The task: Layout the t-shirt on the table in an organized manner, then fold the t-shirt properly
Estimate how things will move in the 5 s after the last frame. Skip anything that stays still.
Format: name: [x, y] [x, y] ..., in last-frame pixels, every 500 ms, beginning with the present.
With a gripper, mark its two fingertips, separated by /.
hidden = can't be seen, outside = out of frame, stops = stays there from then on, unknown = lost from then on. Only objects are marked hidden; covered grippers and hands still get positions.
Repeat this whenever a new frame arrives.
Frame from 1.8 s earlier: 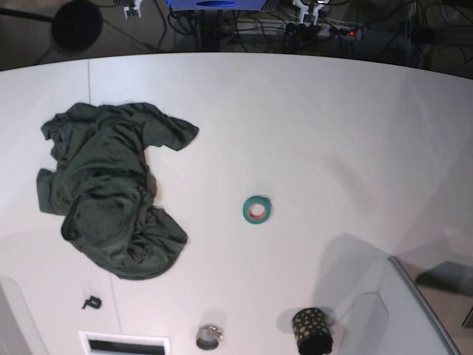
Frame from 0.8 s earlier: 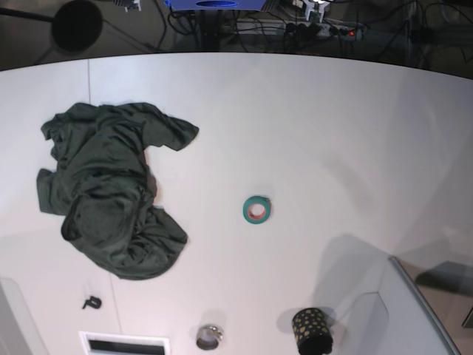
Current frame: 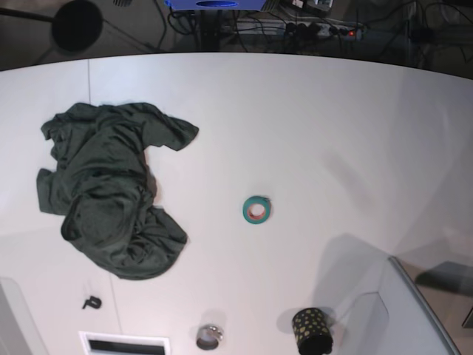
dark green t-shirt: [111, 189] [111, 189] [111, 189] [111, 189] [111, 189] [111, 189] [111, 189] [111, 189] [111, 189] [111, 189] [121, 183]
green tape roll: [256, 210] [256, 210] [256, 210] [256, 210] [258, 211] [285, 221] [314, 231] [344, 240] stops
robot's left gripper: outside [348, 10]/[348, 10] [321, 123]/[321, 123] [307, 192]/[306, 192] [229, 197]/[229, 197] [240, 197]/[240, 197] [308, 207]/[308, 207] [215, 200]/[215, 199] [223, 160]/[223, 160] [282, 161]/[281, 161] [303, 171]/[297, 170]
robot's right gripper: outside outside [65, 115]/[62, 115] [93, 203]/[60, 207] [92, 195]/[89, 196] [88, 190]/[85, 190] [88, 185]/[86, 185] [90, 195]/[87, 195] [89, 201]/[62, 202] [87, 196]/[83, 196] [157, 192]/[156, 192]

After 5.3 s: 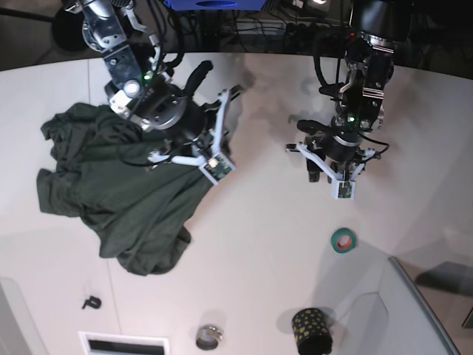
dark green t-shirt: [127, 180] [151, 171] [150, 172] [155, 167] [154, 162] [161, 169] [162, 177] [164, 180] [161, 180] [157, 180] [157, 180]
robot's left gripper: [326, 178]/[311, 177] [329, 187]/[314, 186] [357, 179]/[342, 178] [258, 219]/[243, 215] [213, 186]/[199, 178] [233, 143]/[221, 133] [178, 197]/[163, 186] [197, 225]/[183, 215] [226, 178]/[213, 169] [156, 187]/[142, 177] [231, 223]/[216, 216]
robot's right gripper: [233, 155]/[231, 156] [246, 122]/[245, 123] [205, 155]/[203, 156] [243, 83]/[239, 87] [133, 141]/[110, 144] [99, 189]/[97, 189] [102, 237]/[93, 240] [128, 148]/[127, 148] [114, 155]/[114, 155] [84, 222]/[84, 222] [77, 181]/[76, 181]

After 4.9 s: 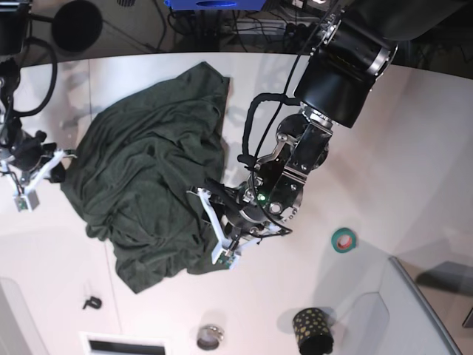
dark green t-shirt: [157, 180] [157, 180] [157, 180] [145, 183] [129, 189] [123, 187] [120, 186] stops
robot's left gripper: [227, 225]/[212, 218] [308, 164]/[294, 157] [346, 139]/[332, 134] [334, 122]/[320, 118] [274, 112]/[261, 104] [263, 104]/[250, 95] [315, 127]/[301, 120] [361, 125]/[347, 121] stops
robot's right gripper: [66, 183]/[66, 183] [103, 135]/[76, 129] [137, 116]/[115, 114] [101, 130]/[100, 130] [15, 181]/[14, 181] [17, 168]/[2, 160] [116, 118]/[90, 129] [159, 103]/[141, 117] [155, 112]/[139, 124] [159, 95]/[157, 96] [165, 108]/[158, 114]

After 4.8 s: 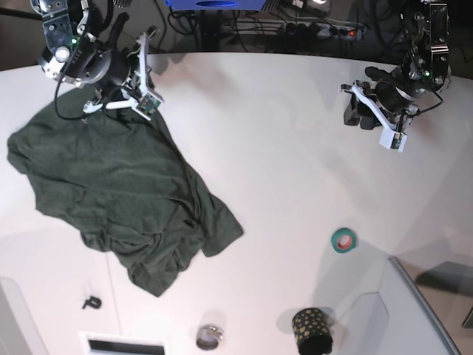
dark green t-shirt: [120, 184] [120, 184] [122, 181] [123, 178] [125, 175] [127, 173] [127, 172] [122, 175] [118, 184] [115, 193] [115, 193]
robot's left gripper: [360, 124]/[346, 120] [360, 122]/[347, 119] [360, 122]/[347, 119] [360, 122]/[347, 119] [360, 123]/[347, 120] [361, 118]/[347, 114] [361, 120]/[347, 116] [362, 119]/[348, 116] [361, 120]/[348, 116] [360, 119]/[347, 116] [264, 126]/[250, 118]
robot's right gripper: [160, 89]/[159, 91] [174, 116]/[160, 128] [179, 111]/[159, 127] [175, 93]/[174, 93] [182, 79]/[176, 86] [207, 129]/[190, 148] [204, 114]/[197, 122] [188, 124]/[187, 126] [88, 235]/[86, 237] [104, 243]/[69, 251] [42, 164]/[10, 160]

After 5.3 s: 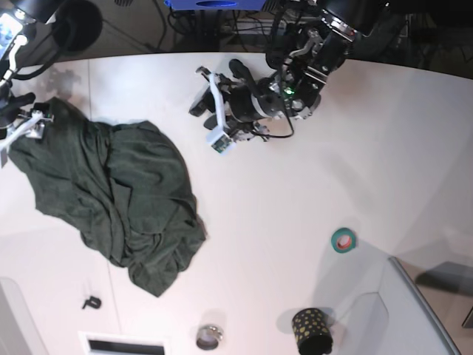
dark green t-shirt: [115, 193] [115, 193] [115, 193] [112, 193] [126, 186] [124, 183] [118, 181] [113, 179] stops
robot's left gripper: [205, 121]/[193, 109] [168, 120]/[151, 84] [170, 161]/[151, 126] [155, 148]/[154, 146] [183, 173]/[182, 170] [196, 164]/[195, 161] [188, 157]/[188, 155] [178, 148]/[182, 124] [214, 135]/[189, 93] [227, 138]/[204, 125] [172, 128]/[156, 117]
robot's right gripper: [42, 146]/[11, 143] [39, 142]/[8, 139] [39, 142]/[12, 133] [39, 137]/[14, 127] [44, 147]/[34, 143] [22, 148]/[21, 147] outside stops

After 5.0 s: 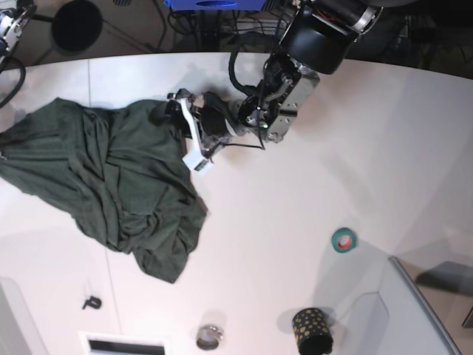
dark green t-shirt: [110, 177] [105, 181] [105, 195] [108, 197] [104, 191] [105, 185] [104, 184] [130, 190] [151, 193] stops
robot's left gripper: [172, 128]/[156, 117] [181, 154]/[179, 153] [174, 196]/[172, 194] [176, 191]/[174, 189] [169, 168]/[157, 158] [258, 144]/[231, 124] [129, 157]/[104, 131] [187, 183]/[164, 158] [233, 262]/[203, 243] [206, 149]/[177, 138] [190, 128]/[166, 111]
robot's right gripper: outside outside outside outside outside outside outside [37, 112]/[36, 112] [89, 134]/[62, 142] [42, 167]/[20, 166] [58, 161]/[38, 158]

